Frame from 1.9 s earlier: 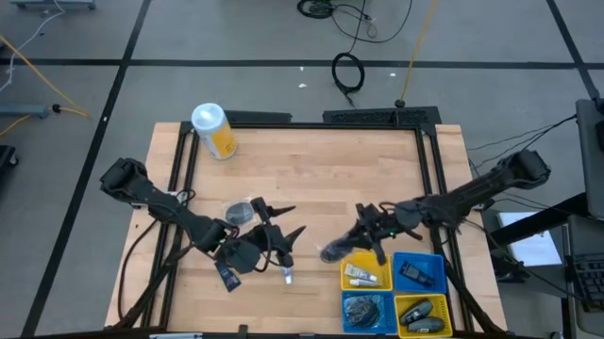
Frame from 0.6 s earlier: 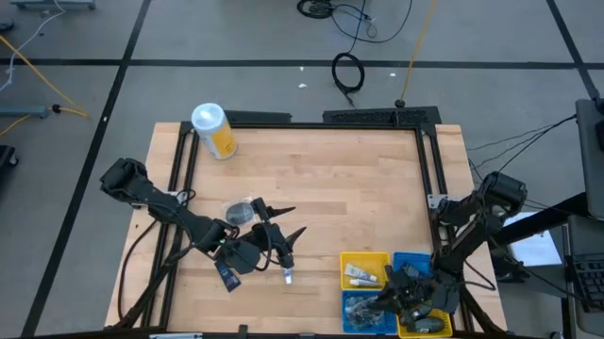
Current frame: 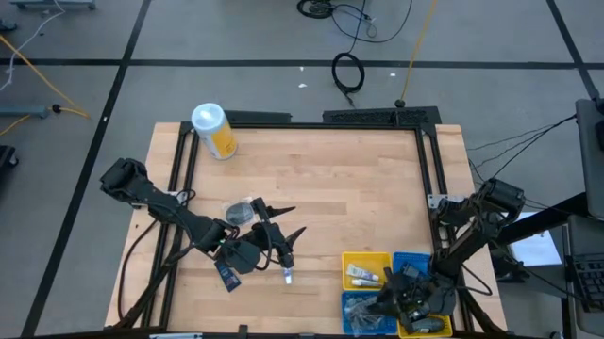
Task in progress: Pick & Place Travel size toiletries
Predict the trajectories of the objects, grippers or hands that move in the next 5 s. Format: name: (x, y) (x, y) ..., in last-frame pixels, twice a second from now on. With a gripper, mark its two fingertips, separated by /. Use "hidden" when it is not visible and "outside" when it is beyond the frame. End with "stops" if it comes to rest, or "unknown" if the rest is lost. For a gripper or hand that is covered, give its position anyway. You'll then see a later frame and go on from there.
robot's left gripper: (297, 207)/(307, 226) (297, 207)/(307, 226) (298, 206)/(307, 225) (287, 210)/(296, 228) (241, 240)/(256, 248) (221, 264)/(238, 266) (217, 273)/(234, 271) (220, 276)/(237, 273) (215, 274)/(232, 270) (216, 269)/(233, 265) (218, 270)/(235, 266)
robot's right gripper: (369, 311)/(367, 305) (373, 314)/(369, 301) (372, 310)/(368, 298) (368, 301)/(364, 288) (354, 293)/(351, 280) stops

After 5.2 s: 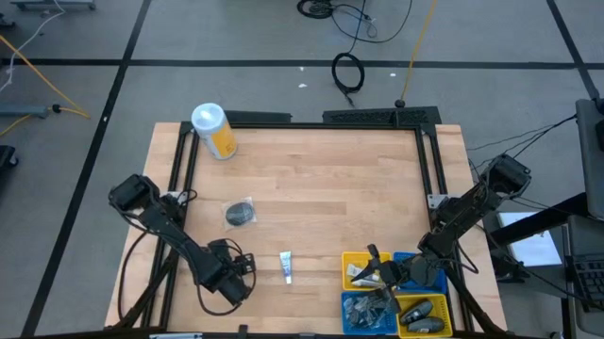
dark blue tube: hidden hidden hidden hidden hidden hidden hidden (306, 263) (310, 254) (317, 244) (319, 237)
robot's left gripper: (220, 269)/(237, 265) (222, 267)/(239, 263) (227, 258)/(243, 259) (232, 257)/(245, 266) (229, 258)/(239, 271) (233, 269)/(234, 270) (252, 268)/(253, 269) (299, 269)/(299, 271) (316, 255)/(316, 257) (320, 245)/(320, 247) (322, 236)/(323, 238)
robot's right gripper: (356, 295)/(351, 282) (356, 295)/(351, 282) (356, 295)/(352, 282) (356, 295)/(352, 282) (356, 295)/(351, 282) (355, 295)/(351, 282) (355, 295)/(351, 282) (350, 289)/(346, 276) (338, 268)/(336, 256) (328, 246)/(328, 232) (324, 245)/(323, 229)

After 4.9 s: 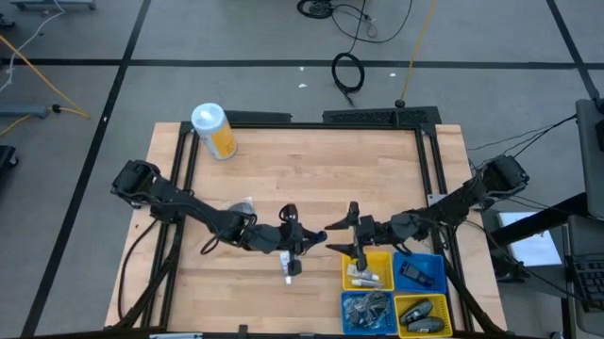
dark blue tube: (318, 238) (321, 234) (324, 237) (325, 238) (326, 237) (339, 244) (373, 255) (398, 264) (411, 272) (417, 278) (418, 281)
robot's left gripper: (322, 238)/(322, 240) (325, 234)/(326, 237) (330, 237)/(331, 240) (330, 238)/(331, 241) (330, 236)/(331, 243) (329, 233)/(329, 251) (318, 230)/(320, 251) (311, 237)/(313, 256) (310, 238)/(312, 256) (305, 238)/(308, 255) (302, 245)/(308, 258)
robot's right gripper: (326, 247)/(325, 230) (320, 244)/(319, 229) (320, 241)/(319, 232) (320, 241)/(320, 233) (321, 242)/(321, 233) (331, 246)/(330, 238) (367, 259)/(365, 251) (401, 276)/(401, 270) (414, 278)/(415, 272) (414, 278)/(417, 267) (409, 280)/(409, 271)

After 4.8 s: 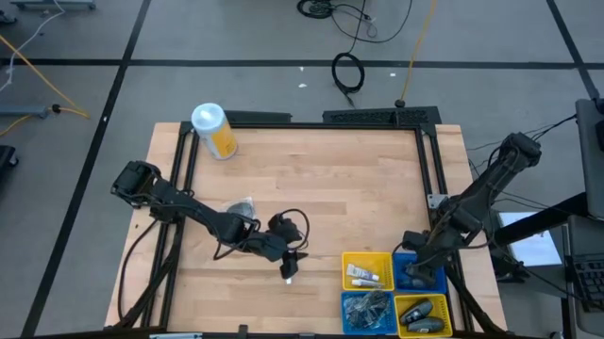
white and light blue tube: (286, 266) (286, 266) (286, 266) (288, 268) (290, 269) (292, 270) (291, 270) (303, 267) (330, 258) (349, 249) (349, 236)
robot's left gripper: (304, 239)/(309, 255) (294, 250)/(303, 258) (280, 257)/(292, 261) (275, 261)/(289, 263) (279, 265)/(292, 268) (276, 271)/(290, 273) (283, 273)/(286, 273) (292, 271)/(292, 271) (331, 259)/(331, 259) (350, 252)/(350, 252) (349, 236)/(350, 237)
robot's right gripper: (414, 278)/(417, 268) (402, 289)/(396, 280) (399, 291)/(393, 283) (399, 293)/(393, 284) (399, 293)/(393, 284) (399, 293)/(393, 284) (399, 293)/(392, 284) (399, 293)/(392, 284) (388, 284)/(382, 274) (374, 261)/(371, 249) (362, 254)/(360, 242)

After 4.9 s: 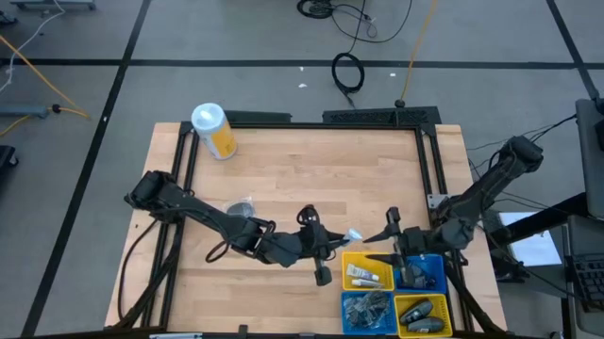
white and light blue tube: (349, 237) (348, 233) (347, 229) (345, 227) (344, 223) (344, 225) (345, 223) (345, 223) (349, 231) (355, 245) (361, 258)
robot's left gripper: (350, 238)/(350, 239) (348, 232)/(349, 233) (347, 230)/(348, 231) (346, 228)/(346, 229) (346, 225)/(347, 226) (346, 226)/(346, 226) (346, 225)/(346, 226) (345, 225)/(346, 227) (345, 227)/(346, 230) (340, 222)/(346, 237) (314, 224)/(318, 240)
robot's right gripper: (366, 256)/(364, 244) (354, 248)/(353, 235) (354, 243)/(353, 231) (358, 240)/(359, 227) (356, 234)/(356, 221) (356, 227)/(357, 214) (347, 222)/(348, 212) (347, 222)/(347, 222) (347, 223)/(347, 223) (350, 230)/(350, 230) (358, 253)/(358, 253)

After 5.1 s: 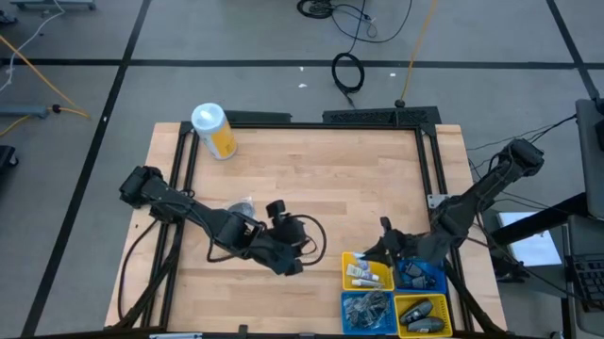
dark disc in clear wrapper: (239, 214) (239, 214) (239, 214) (239, 214) (239, 214) (239, 214) hidden hidden hidden (260, 223) (281, 235)
robot's left gripper: (307, 225)/(312, 240) (281, 222)/(286, 236) (270, 223)/(276, 237) (264, 226)/(269, 240) (240, 220)/(246, 231) (236, 218)/(241, 229) (240, 218)/(245, 230) (237, 221)/(241, 230) (241, 223)/(241, 223) (255, 224)/(255, 224) (274, 236)/(274, 236)
robot's right gripper: (360, 257)/(360, 257) (368, 264)/(368, 264) (372, 262)/(372, 262) (373, 268)/(371, 259) (371, 273)/(368, 262) stops

